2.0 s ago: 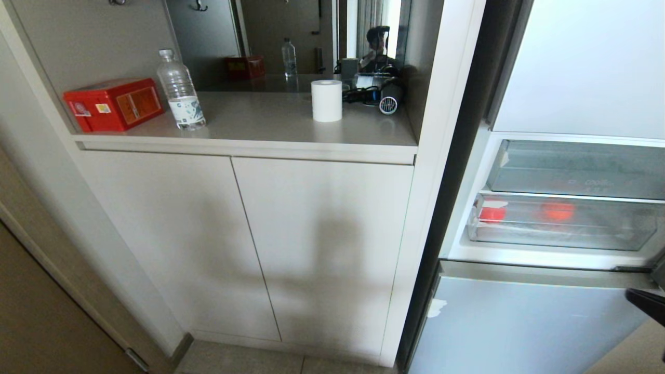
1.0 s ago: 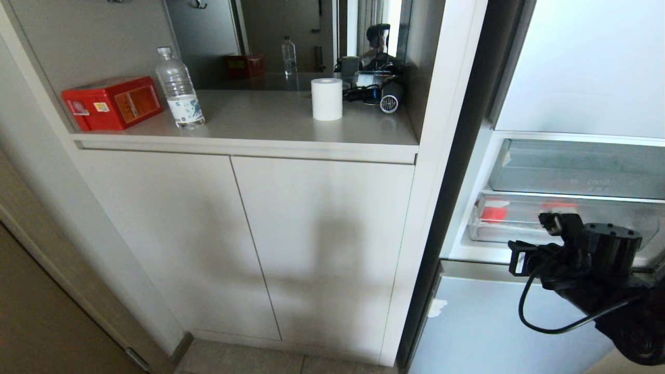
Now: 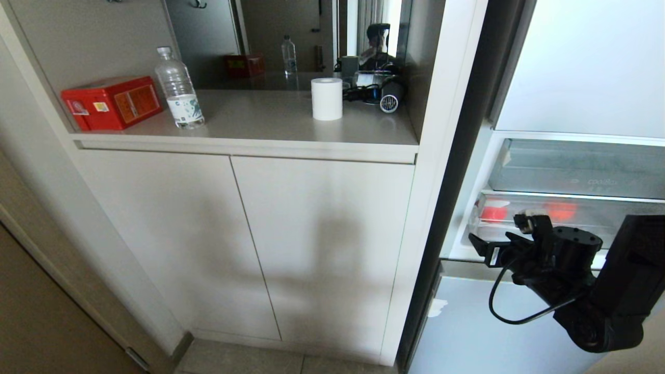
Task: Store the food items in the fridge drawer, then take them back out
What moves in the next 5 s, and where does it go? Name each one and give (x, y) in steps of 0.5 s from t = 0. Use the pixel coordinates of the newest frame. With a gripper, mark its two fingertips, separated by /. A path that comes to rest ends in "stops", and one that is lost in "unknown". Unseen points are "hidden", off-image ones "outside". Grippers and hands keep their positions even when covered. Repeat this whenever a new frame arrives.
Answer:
robot's right gripper: (472, 234)/(508, 232) (477, 225)/(517, 225) (477, 222)/(518, 223) (475, 221)/(516, 223) (474, 214)/(515, 217) (476, 208)/(517, 211) (477, 208)/(518, 211) (475, 220)/(515, 225) (473, 210)/(513, 215) (472, 202)/(512, 206) (473, 200)/(513, 205)

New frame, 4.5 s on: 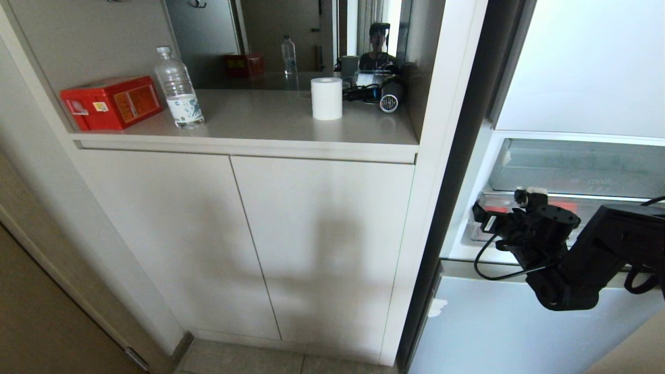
clear plastic fridge drawer: (564, 221) (564, 221) (564, 221) (564, 221) (564, 221) (564, 221) (564, 222) (567, 225) (571, 232) (573, 237) (576, 241)
small orange pumpkin: (559, 211) (559, 211) (559, 211) (559, 211) (559, 211) (559, 211) (560, 211) (567, 215) (579, 227) (584, 233) (590, 239)
round red fruit: (494, 212) (494, 212) (494, 212) (494, 212) (494, 212) (494, 212) (494, 212) (498, 218) (506, 231) (509, 237) (513, 244)
robot's right gripper: (472, 202)/(512, 206) (473, 201)/(513, 205) (473, 201)/(513, 205) (470, 207)/(509, 210) (465, 206)/(501, 210) (468, 207)/(482, 208) (476, 208)/(477, 208) (481, 216)/(482, 216) (497, 240)/(498, 240) (502, 264)/(526, 266) (522, 267)/(566, 271)

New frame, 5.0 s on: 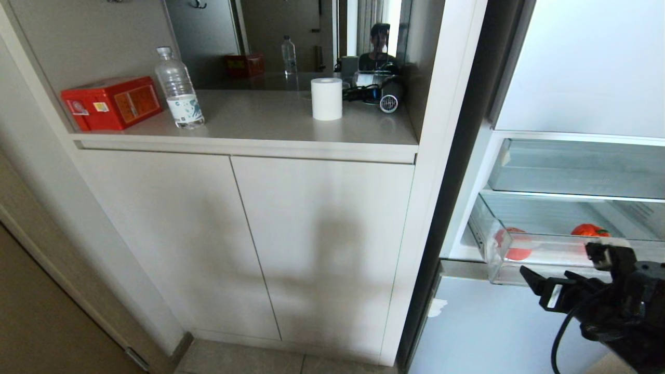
clear plastic fridge drawer: (576, 241) (576, 241) (576, 241) (576, 241) (576, 241) (580, 251) (582, 256) (584, 261) (586, 266) stops
small orange pumpkin: (590, 239) (590, 239) (590, 239) (590, 239) (590, 239) (603, 253) (611, 261) (618, 269) (625, 276) stops
round red fruit: (513, 244) (513, 244) (513, 244) (513, 244) (513, 244) (521, 258) (527, 267) (532, 276) (537, 285) stops
robot's right gripper: (522, 267)/(566, 271) (564, 212)/(624, 218) (561, 215)/(621, 220) (563, 207)/(617, 213) (562, 227)/(614, 233) (586, 247)/(644, 252) (604, 263)/outside (616, 267)/outside (603, 253)/(663, 260) (597, 257)/(653, 264) (600, 265)/(656, 274)

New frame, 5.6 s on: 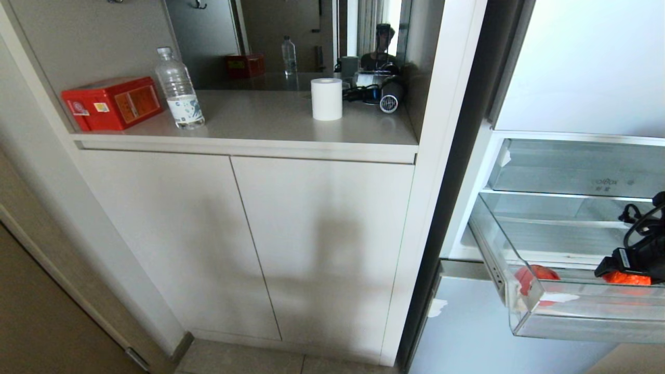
small orange pumpkin: (625, 276) (625, 276) (625, 276) (628, 265) (631, 249) (646, 233) hidden hidden hidden hidden hidden
robot's right gripper: (596, 272)/(650, 281) (594, 275)/(649, 285) (596, 278)/(644, 287) (602, 278)/(641, 285) (606, 248)/(645, 256) (622, 229)/(664, 237) (664, 215)/outside outside outside outside outside

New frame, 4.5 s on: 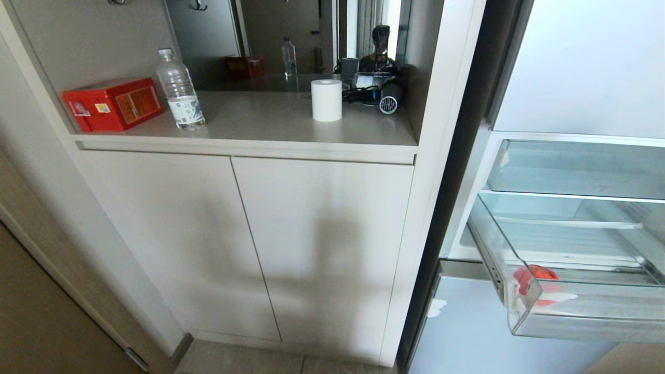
clear plastic fridge drawer: (586, 266) (581, 264) (503, 235) (420, 222) (399, 220) stops
round red fruit: (537, 285) (532, 283) (449, 258) (383, 247) (365, 245) stops

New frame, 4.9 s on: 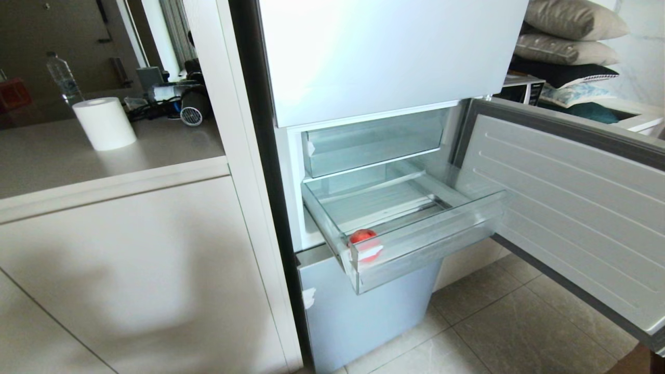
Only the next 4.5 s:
robot's right gripper: outside outside outside outside outside outside (642, 263)/(644, 264) (526, 215)/(527, 215) (454, 205)/(455, 205) (456, 207)/(457, 207)

